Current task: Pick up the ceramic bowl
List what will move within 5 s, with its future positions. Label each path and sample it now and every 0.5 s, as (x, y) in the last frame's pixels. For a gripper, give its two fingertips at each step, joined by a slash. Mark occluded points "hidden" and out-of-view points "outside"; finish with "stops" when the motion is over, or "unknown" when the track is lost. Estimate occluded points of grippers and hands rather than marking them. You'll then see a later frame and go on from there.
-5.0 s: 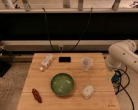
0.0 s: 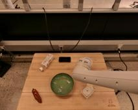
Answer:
green ceramic bowl: (62, 85) (63, 84) (63, 84) (64, 84) (64, 84) (65, 84) (65, 84) (66, 84) (66, 84) stops
robot's right gripper: (90, 87)/(78, 75) (89, 89)/(77, 78) (87, 90)/(75, 79) (86, 91)/(74, 81) (85, 91)/(73, 83) (80, 89)/(76, 86) (79, 86)/(78, 86) (80, 85)/(79, 85) (81, 85)/(80, 84) (81, 84)/(80, 84) (82, 84)/(81, 83)

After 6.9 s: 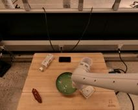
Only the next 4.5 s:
green ceramic bowl: (67, 83) (67, 83) (67, 83) (67, 83) (65, 83) (64, 82) (64, 80) (63, 79) (63, 76) (63, 75)
robot's right gripper: (85, 93)/(70, 86) (84, 92)/(69, 86) (81, 89)/(67, 84) (78, 87)/(69, 84) (74, 86)/(73, 85) (74, 85)/(73, 85) (74, 84)/(73, 84) (73, 81)/(72, 80) (73, 78)/(72, 78) (73, 77)/(72, 77)

